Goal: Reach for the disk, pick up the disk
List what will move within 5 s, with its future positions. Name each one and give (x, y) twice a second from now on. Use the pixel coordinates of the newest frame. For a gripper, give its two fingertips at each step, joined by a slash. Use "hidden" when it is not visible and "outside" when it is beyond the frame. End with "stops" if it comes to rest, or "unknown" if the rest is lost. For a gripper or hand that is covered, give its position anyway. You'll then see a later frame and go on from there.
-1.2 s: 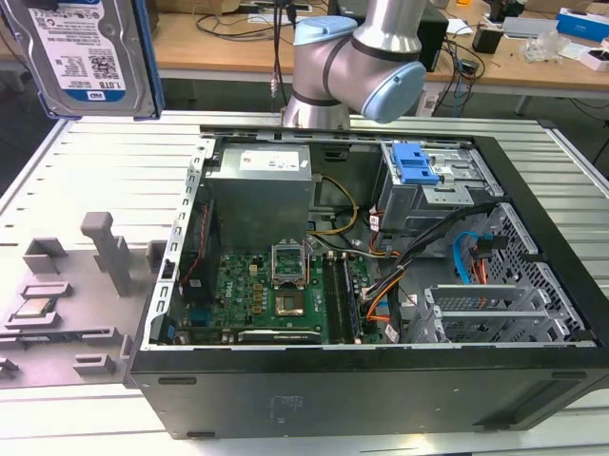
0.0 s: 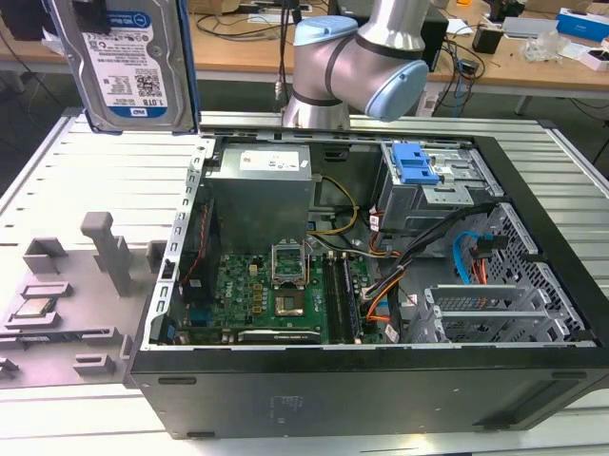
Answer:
hard disk in blue caddy: (128, 63) (144, 66) (161, 69) (177, 71) (193, 73) (209, 74) (228, 74) (250, 75) (271, 75) (293, 76) (322, 76)
black robot gripper: (93, 31)/(100, 20) (113, 37)/(119, 25) (132, 44)/(138, 31) (152, 50)/(157, 37) (170, 53)/(174, 40) (187, 54)/(190, 40) (206, 54)/(209, 41) (230, 56)/(232, 42) (252, 57)/(253, 44) (275, 58)/(276, 45) (305, 59)/(305, 46)

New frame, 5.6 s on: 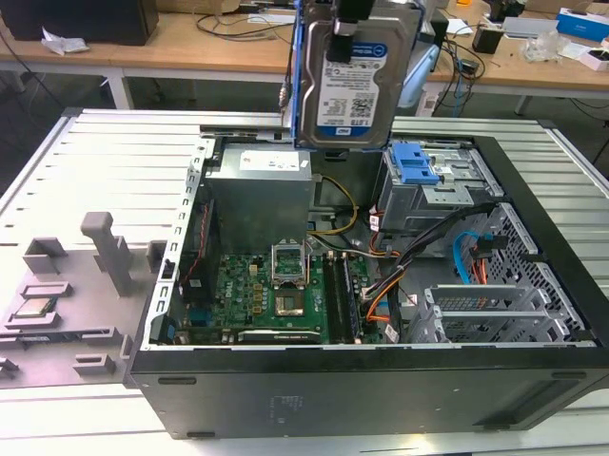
hard disk in blue caddy: (353, 78) (366, 78) (379, 79) (384, 79) (388, 81) (391, 86) (394, 92) (397, 99) (401, 105) (404, 111) (408, 118)
black robot gripper: (338, 61)/(337, 48) (352, 61)/(351, 48) (366, 62)/(364, 48) (372, 62)/(370, 48) (375, 65)/(373, 51) (378, 72)/(376, 58) (381, 79)/(379, 64) (384, 86)/(382, 71) (387, 93)/(384, 77) (390, 100)/(387, 84) (393, 108)/(390, 91)

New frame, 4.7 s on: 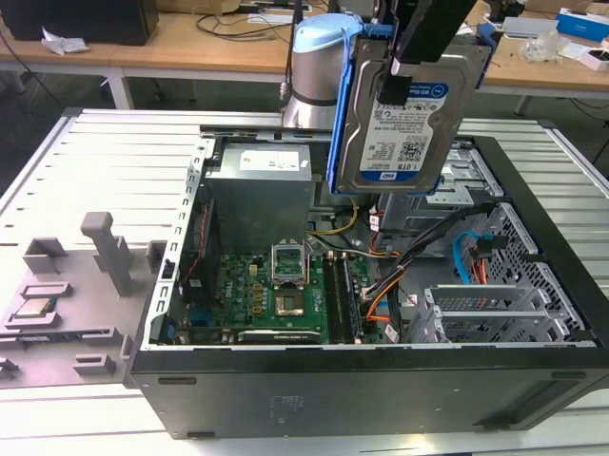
hard disk in blue caddy: (405, 114) (409, 121) (413, 129) (418, 136) (422, 144) (427, 154) (433, 166) (443, 178) (456, 190) (470, 201) (487, 203)
black robot gripper: (391, 103)/(388, 86) (395, 111)/(392, 95) (399, 120)/(395, 103) (403, 129)/(399, 111) (406, 138)/(403, 119) (411, 151)/(407, 131) (417, 165)/(412, 145) (428, 179)/(423, 158) (444, 193)/(438, 170) (461, 205)/(454, 181) (482, 208)/(474, 184)

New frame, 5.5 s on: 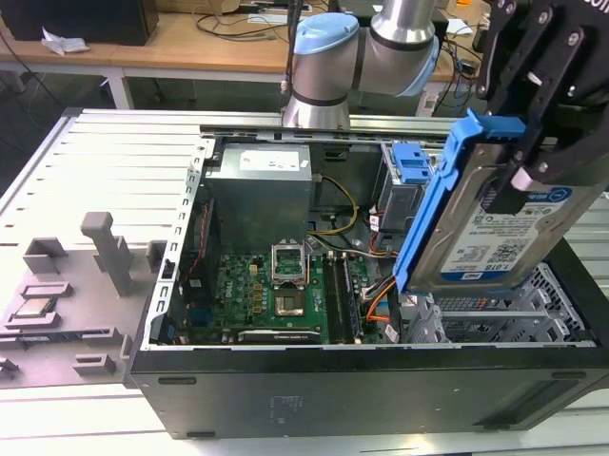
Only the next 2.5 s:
hard disk in blue caddy: (505, 206) (517, 211) (526, 215) (528, 221) (531, 231) (538, 237)
black robot gripper: (502, 211)/(494, 187) (514, 216)/(505, 192) (523, 220)/(514, 197) (526, 226)/(516, 202) (530, 235)/(521, 212) (540, 241)/(530, 218)

